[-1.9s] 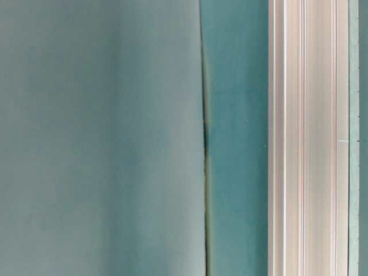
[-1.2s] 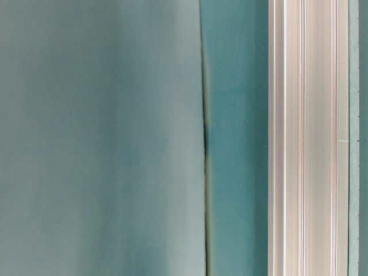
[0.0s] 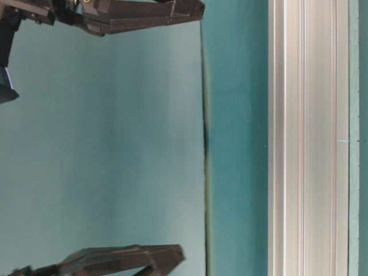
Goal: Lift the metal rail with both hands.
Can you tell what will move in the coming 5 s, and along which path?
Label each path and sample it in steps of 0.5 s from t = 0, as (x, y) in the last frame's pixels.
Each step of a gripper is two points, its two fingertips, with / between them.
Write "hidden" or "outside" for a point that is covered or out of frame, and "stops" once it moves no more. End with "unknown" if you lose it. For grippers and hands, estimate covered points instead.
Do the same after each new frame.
silver metal rail: (308, 140) (308, 140) (308, 140) (308, 140) (308, 140) (308, 140) (308, 140) (308, 140) (282, 138) (222, 136) (143, 132)
left gripper: (183, 255)/(179, 251) (196, 256)/(191, 250) (239, 275)/(223, 259) (287, 273)/(259, 253) (332, 274)/(294, 253) (345, 275)/(305, 256) (349, 275)/(316, 259) (344, 273)/(322, 262) (315, 273)/(295, 262) (248, 275)/(232, 264) (174, 275)/(163, 266)
right gripper: (204, 7)/(201, 14) (216, 7)/(213, 13) (245, 0)/(222, 23) (274, 0)/(245, 14) (311, 0)/(278, 7) (334, 0)/(299, 9) (344, 0)/(315, 9) (340, 0)/(320, 8) (314, 0)/(294, 6) (252, 0)/(235, 1) (171, 0)/(159, 0)

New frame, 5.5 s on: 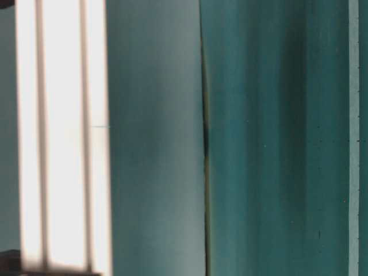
silver metal rail: (64, 129) hidden hidden hidden hidden hidden (80, 137) (166, 141) (217, 143) (259, 143) (282, 141)
left gripper: (101, 275)/(95, 267) outside outside outside outside outside (107, 275)/(102, 265) (191, 275)/(181, 263) (245, 274)/(230, 262) (291, 271)/(271, 260) (315, 269)/(294, 259)
right gripper: (89, 0)/(83, 0) outside outside outside outside outside (111, 0)/(105, 1) (193, 0)/(183, 6) (239, 0)/(225, 11) (278, 1)/(263, 13) (303, 0)/(287, 11)

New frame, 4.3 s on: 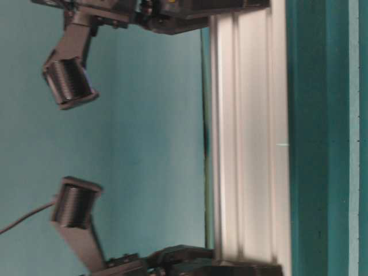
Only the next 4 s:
silver metal rail: (251, 143) (274, 142) (297, 141) (305, 139) stops
left gripper: (282, 272)/(263, 260) (306, 270)/(286, 259) (330, 268)/(309, 258) (337, 267)/(317, 257) (339, 267)/(317, 256) (317, 267)/(298, 257) (263, 268)/(250, 260) (208, 269)/(202, 262) (178, 269)/(175, 263)
right gripper: (269, 1)/(254, 14) (294, 1)/(278, 12) (319, 0)/(302, 10) (330, 0)/(312, 8) (333, 0)/(314, 8) (313, 1)/(294, 12) (264, 5)/(247, 19) (216, 8)/(200, 26) (188, 10)/(174, 30)

